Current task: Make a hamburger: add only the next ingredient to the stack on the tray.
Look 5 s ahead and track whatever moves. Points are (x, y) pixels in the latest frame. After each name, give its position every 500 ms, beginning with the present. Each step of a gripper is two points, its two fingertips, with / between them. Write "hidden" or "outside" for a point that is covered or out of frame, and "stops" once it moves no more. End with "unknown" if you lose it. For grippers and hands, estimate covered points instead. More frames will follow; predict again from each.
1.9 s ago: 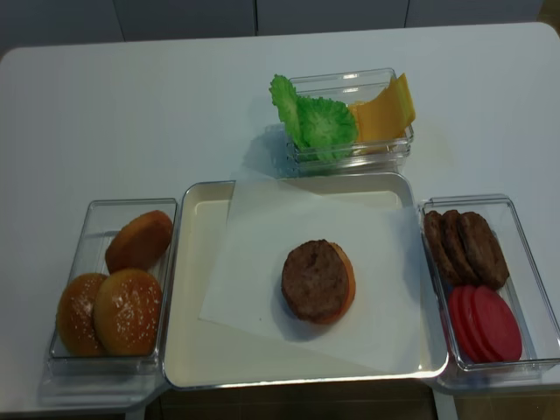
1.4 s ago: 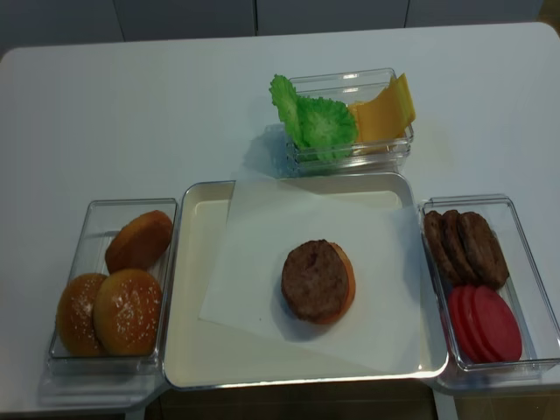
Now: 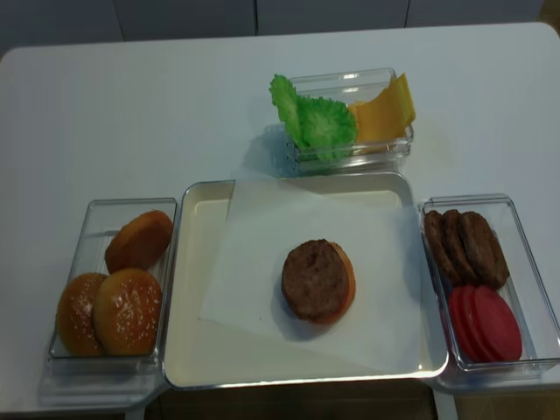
yellow cheese slice: (398, 110) (398, 110) (398, 110) (398, 110) (398, 110) (398, 110) (398, 110) (398, 108) (402, 98) (415, 78) (372, 146)
black robot gripper: outside outside (457, 131)/(461, 105) (415, 110)/(414, 79) (407, 114)/(409, 80) (404, 117)/(402, 83) (405, 118)/(401, 87) (409, 106)/(404, 90) (414, 83)/(412, 75) (426, 57)/(426, 49) (385, 136)/(385, 128)

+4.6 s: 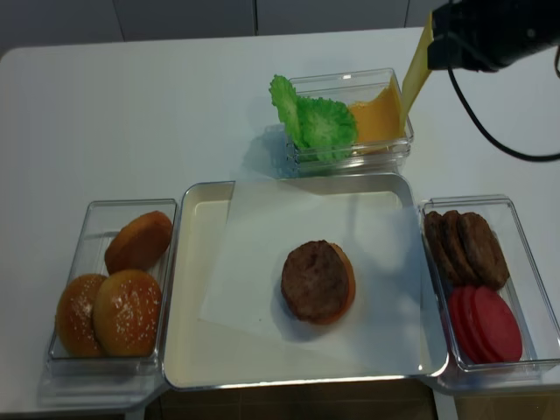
yellow cheese slice: (417, 73) (361, 164) (313, 233) (297, 259) (309, 262) (315, 267) (317, 271) stops
black robot gripper: (429, 57)/(430, 49) (374, 156)/(373, 148) (326, 227)/(324, 219) (307, 247)/(304, 238) (319, 250)/(316, 241) (325, 254)/(322, 245) (331, 268)/(326, 249) (343, 280)/(336, 249) (386, 262)/(374, 230) (447, 251)/(440, 217) (507, 241)/(505, 203)

